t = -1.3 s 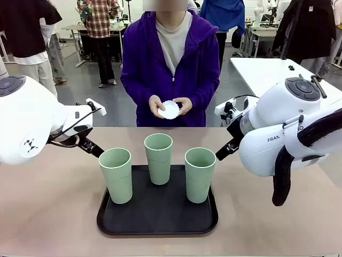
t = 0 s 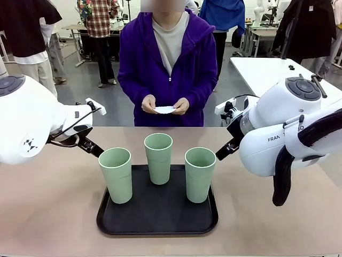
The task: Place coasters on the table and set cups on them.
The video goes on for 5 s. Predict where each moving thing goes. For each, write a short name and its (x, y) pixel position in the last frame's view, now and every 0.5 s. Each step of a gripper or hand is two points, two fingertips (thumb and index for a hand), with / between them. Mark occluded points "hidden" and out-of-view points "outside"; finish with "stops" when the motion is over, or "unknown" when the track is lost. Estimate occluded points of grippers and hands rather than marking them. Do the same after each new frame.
white scalloped paper coaster: (165, 109) (165, 109) (165, 109) (165, 108) (165, 108) (165, 108) (166, 108) (167, 108) (169, 106) (202, 122) (257, 151)
hand on the left: (154, 108)/(158, 113) (156, 107)/(159, 112) (157, 106)/(160, 110) (159, 105)/(161, 109) (158, 106)/(161, 109) (159, 106)/(161, 110) (160, 106)/(163, 110) (161, 106)/(164, 110) (161, 103)/(162, 108) (159, 102)/(160, 108) (157, 103)/(159, 109)
hand on the right: (174, 107)/(172, 112) (173, 107)/(171, 111) (172, 106)/(170, 110) (171, 106)/(169, 109) (171, 106)/(168, 109) (171, 106)/(168, 110) (172, 106)/(170, 110) (172, 106)/(170, 110) (175, 103)/(171, 107) (207, 117)/(207, 119) (256, 145)/(264, 142)
robot's left gripper: (103, 158)/(86, 146) (102, 154)/(84, 142) (78, 148)/(60, 136) (69, 161)/(50, 150) (73, 150)/(57, 147) (22, 113)/(31, 136) (15, 128)/(17, 155) (11, 129)/(11, 156) stops
robot's right gripper: (236, 145)/(219, 157) (238, 145)/(220, 157) (256, 146)/(237, 160) (267, 161)/(248, 176) (269, 156)/(250, 154) (296, 140)/(296, 112) (311, 154)/(317, 128) (312, 168)/(316, 144) stops

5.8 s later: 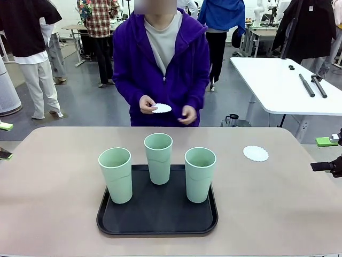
white scalloped paper coaster: (161, 108) (155, 111) (155, 112) (158, 112) (162, 110) (165, 109) stops
white scalloped paper coaster: (161, 108) (155, 111) (155, 112) (158, 112) (162, 110) (165, 109) stops
hand on the left: (156, 104)/(158, 109) (149, 107)/(152, 111) (149, 108)/(151, 112) (152, 110)/(154, 112) (156, 109)/(157, 112) (158, 108)/(158, 112) stops
hand on the right: (183, 114)/(179, 120) (161, 111)/(162, 116) (161, 111)/(162, 116) (165, 110)/(165, 114) (169, 108)/(168, 113) (171, 107)/(169, 112) stops
robot's right gripper: (312, 167)/(316, 144) (316, 166)/(316, 148) (306, 128)/(306, 130) (257, 125)/(257, 138) (246, 134)/(246, 147) (248, 119)/(248, 135) (249, 119)/(250, 138) (232, 145)/(238, 164) (226, 152)/(232, 170) (226, 150)/(233, 168) (219, 156)/(226, 175)

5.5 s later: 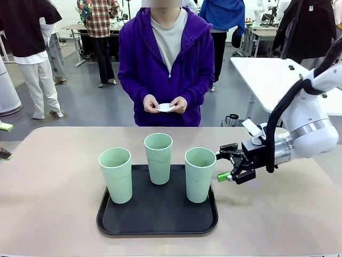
light green cup: (199, 175) (199, 175) (199, 175) (199, 175) (199, 175) (199, 171) (199, 162) (199, 154) (210, 138) (224, 120) (238, 102)
robot's right gripper: (210, 160)/(218, 178) (204, 167)/(215, 185) (204, 169)/(217, 187) (199, 168)/(211, 185) (196, 168)/(209, 185) (190, 169)/(204, 186) (190, 178)/(190, 179) (188, 159)/(197, 174) (215, 111)/(220, 126) (216, 106)/(221, 121) (230, 101)/(233, 113)

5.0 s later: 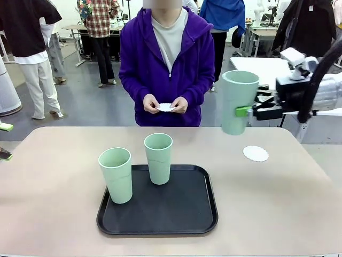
light green cup: (238, 102) (271, 98) (276, 97) (274, 100) (271, 107) (267, 115) (262, 124) (261, 129) (259, 132) stops
robot's right gripper: (230, 101)/(233, 113) (271, 98)/(270, 107) (272, 96)/(270, 103) (272, 96)/(271, 103) (268, 103)/(268, 113) (263, 113)/(264, 123) (258, 121)/(260, 130) (257, 128)/(259, 137) (256, 129)/(257, 138) stops

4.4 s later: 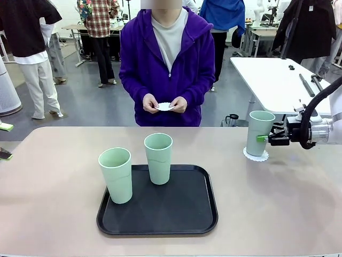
robot's right gripper: (256, 130)/(257, 139) (256, 131)/(257, 140) (257, 132)/(259, 142) (258, 135)/(260, 144) (260, 138)/(262, 147) (265, 140)/(266, 149) (280, 145)/(280, 154) (308, 134)/(298, 135) (315, 119)/(296, 119) stops

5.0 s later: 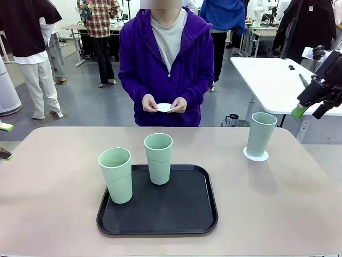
white scalloped paper coaster: (165, 107) (165, 107) (165, 107) (165, 107) (165, 107) (164, 107) (146, 111) (84, 130) (68, 144) (58, 153) (58, 153)
white scalloped paper coaster: (165, 108) (165, 108) (165, 108) (165, 108) (165, 108) (165, 107) (164, 106) (164, 100) (165, 101) (163, 104) (159, 110)
hand on the left: (157, 108)/(158, 111) (157, 108)/(158, 111) (157, 108)/(158, 111) (157, 108)/(158, 111) (157, 107)/(158, 111) (157, 107)/(159, 110) (138, 110)/(140, 113) (78, 125)/(70, 124) (64, 139)/(56, 138) (89, 135)/(83, 136) (156, 111)/(156, 115)
hand on the right: (171, 107)/(168, 112) (171, 107)/(168, 112) (171, 107)/(167, 112) (171, 107)/(167, 112) (171, 107)/(167, 112) (172, 107)/(168, 113) (171, 106)/(167, 112) (169, 100)/(163, 103) (170, 100)/(164, 104) (168, 103)/(163, 107) (164, 109)/(160, 113)
robot's right gripper: (315, 117)/(295, 116) (314, 117)/(295, 116) (321, 127)/(311, 113) (339, 149)/outside outside (341, 159)/outside stops

